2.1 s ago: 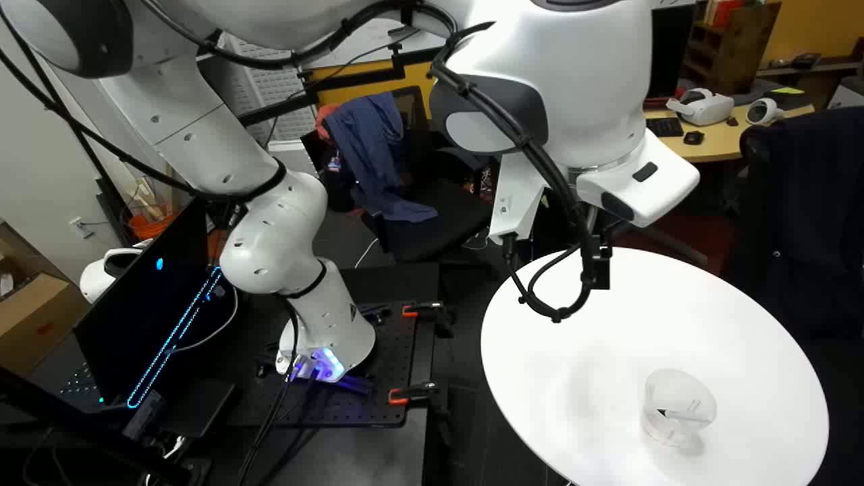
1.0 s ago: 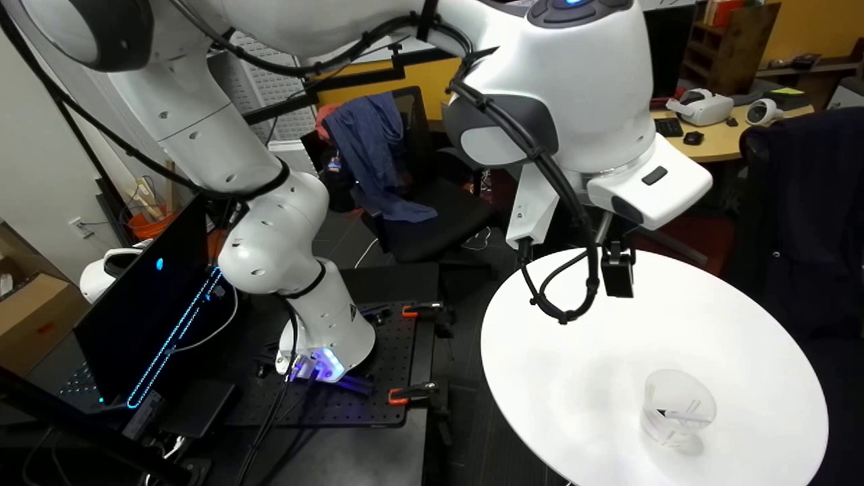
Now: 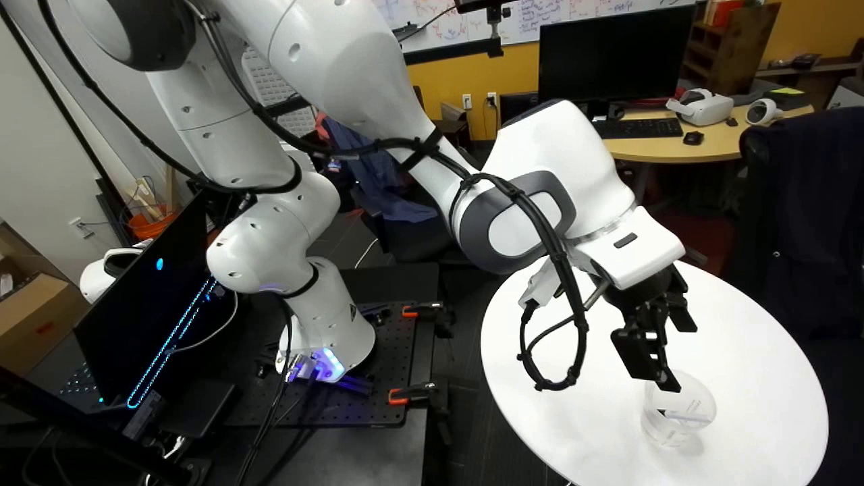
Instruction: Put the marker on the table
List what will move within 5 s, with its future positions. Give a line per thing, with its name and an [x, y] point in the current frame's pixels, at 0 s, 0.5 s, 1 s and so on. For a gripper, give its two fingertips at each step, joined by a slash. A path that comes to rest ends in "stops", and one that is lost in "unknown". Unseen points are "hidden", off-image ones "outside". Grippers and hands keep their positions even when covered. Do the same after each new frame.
gripper: [675, 386]/[688, 331] [657, 372]/[674, 325] [639, 382]/[656, 339] [661, 393]/[676, 355] [678, 403]/[691, 368] [678, 409]/[690, 379] [673, 405]/[686, 379] [678, 408]/[691, 382] [681, 417]/[694, 392] [687, 422]/[700, 398] [691, 423]/[702, 401]

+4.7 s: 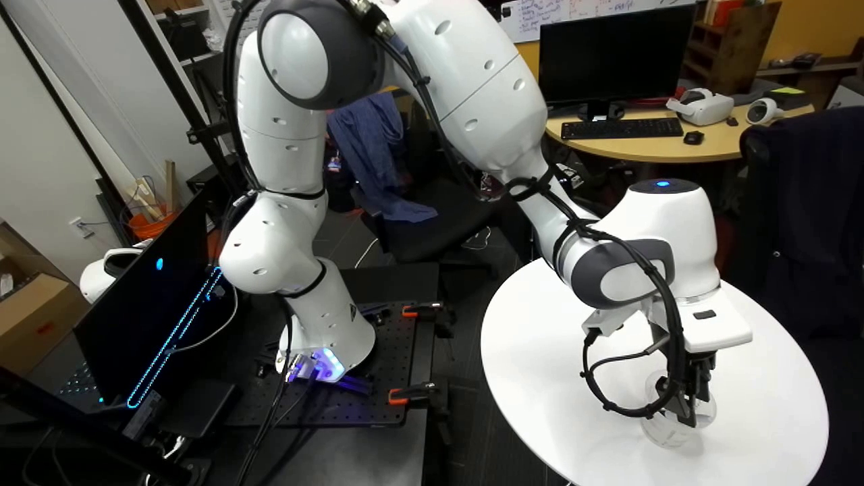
white marker with black cap: [684, 417] [684, 417] [684, 417] [684, 417] [682, 415] [684, 410] [685, 406] [698, 392] [712, 356] [702, 324] [665, 315]
gripper: [690, 422]/[701, 399] [693, 423]/[702, 404] [695, 424]/[702, 409] [699, 420]/[702, 415] [701, 418]/[703, 413] [709, 427]/[711, 422] [702, 407]/[703, 401] [718, 377]/[719, 372] [730, 336]/[729, 331] [717, 301]/[715, 296] [682, 291]/[680, 287]

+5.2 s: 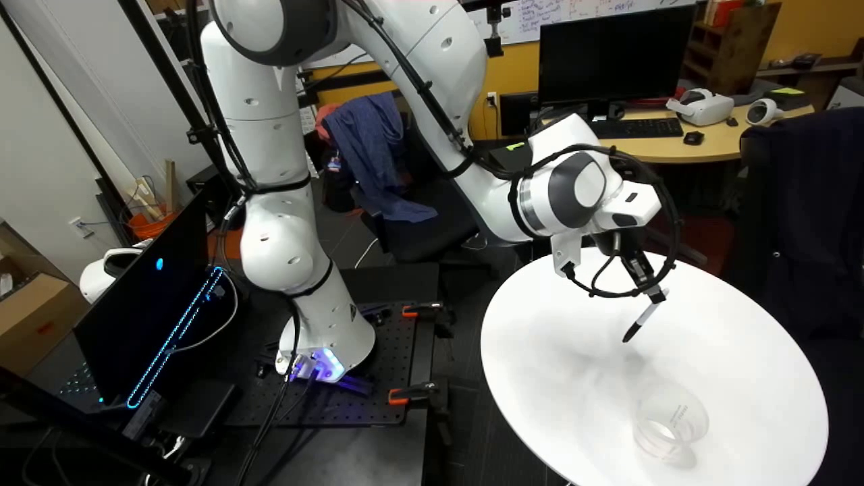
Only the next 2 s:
white marker with black cap: [645, 316] [610, 315] [619, 324] [630, 366] [630, 366]
gripper: [660, 298]/[658, 294] [626, 303]/[624, 299] [640, 304]/[636, 295] [652, 309]/[638, 282] [654, 310]/[637, 278]

